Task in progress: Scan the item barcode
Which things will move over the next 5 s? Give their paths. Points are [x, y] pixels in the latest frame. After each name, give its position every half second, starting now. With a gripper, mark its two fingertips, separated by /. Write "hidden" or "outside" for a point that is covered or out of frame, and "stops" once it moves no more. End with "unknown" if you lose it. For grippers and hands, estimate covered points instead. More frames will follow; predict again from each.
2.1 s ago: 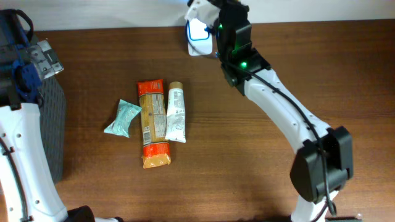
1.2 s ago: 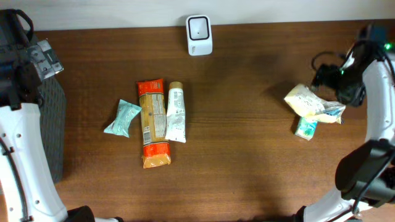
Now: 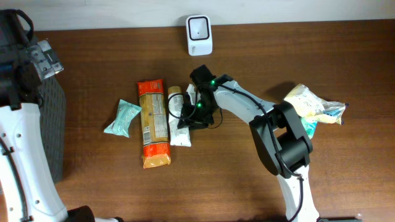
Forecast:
white tube with gold cap: [178, 117] [194, 95] [206, 117] [209, 134] [210, 133] [207, 94] [209, 60] hidden [210, 39] [255, 84] [306, 136]
robot's right gripper: [179, 128]/[187, 129] [198, 101]/[198, 101] [208, 91]/[208, 91] [197, 148]/[216, 128] [216, 142]/[219, 138] [207, 93]/[207, 93] [208, 39]/[208, 39] [214, 32]/[215, 31] [220, 43]/[220, 43] [299, 75]/[300, 75] [299, 99]/[321, 105]

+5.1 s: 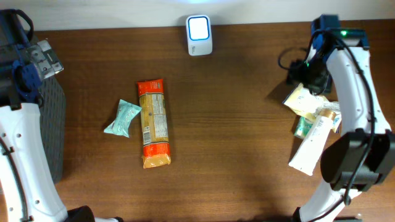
orange spaghetti packet: [154, 123] [165, 124] [191, 125] [212, 125] [215, 124] [195, 129] [200, 125] [206, 121] [197, 90] [180, 46] [177, 24]
robot's right gripper: [287, 84]/[310, 90] [157, 110]/[171, 106] [165, 119]/[165, 119] [196, 105]/[196, 105] [222, 115]/[237, 111] [199, 125]/[200, 125] [208, 114]/[209, 114] [201, 121]/[209, 116] [187, 90]/[189, 89] [180, 47]/[182, 46] [178, 13]/[178, 11]

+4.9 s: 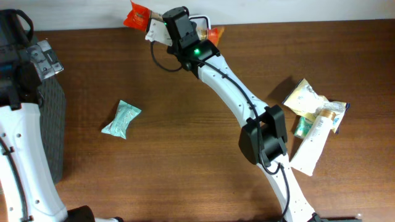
orange spaghetti packet: [174, 27] [187, 13] [176, 20] [181, 25] [159, 32] [189, 15] [179, 25] [254, 86] [276, 116] [280, 122] [280, 122]
robot's right gripper: [175, 26]/[176, 23] [187, 13]/[188, 11] [176, 18]/[176, 17] [182, 24]/[182, 22] [160, 31]/[160, 29] [189, 15]/[189, 13] [179, 23]/[179, 21] [249, 80]/[252, 79] [253, 94]/[280, 90] [133, 93]/[149, 89] [130, 120]/[135, 118]

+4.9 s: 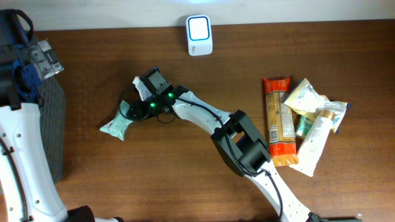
teal wipes pouch: [120, 121] [141, 117] [173, 115] [177, 114] [171, 115] [165, 115] [173, 98] [195, 60] [217, 22] [204, 12] [199, 16]
robot's right gripper: [127, 117]/[135, 114] [179, 113]/[179, 113] [205, 89]/[223, 89] [178, 110]/[193, 116] [179, 98]/[194, 98] [167, 108]/[178, 106] [190, 95]/[190, 95] [236, 41]/[236, 41] [222, 20]/[222, 20] [199, 7]/[199, 6] [194, 16]/[194, 16]

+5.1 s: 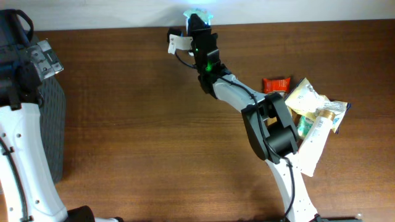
teal wipes pouch: [198, 17] [241, 48] [300, 111] [310, 121] stops
robot's left gripper: [2, 76]/[43, 58] [2, 76]/[43, 58] [2, 76]/[43, 58] [2, 76]/[43, 58] [2, 76]/[43, 58] [2, 76]/[43, 58] [2, 76]/[43, 58] [42, 86]/[83, 78] [85, 139]/[121, 136] [90, 141]/[126, 140] [90, 141]/[126, 140]
robot's right gripper: [192, 17]/[192, 17] [243, 39]/[243, 39] [302, 92]/[332, 95] [295, 88]/[339, 88] [305, 98]/[346, 97] [281, 134]/[314, 132] stops

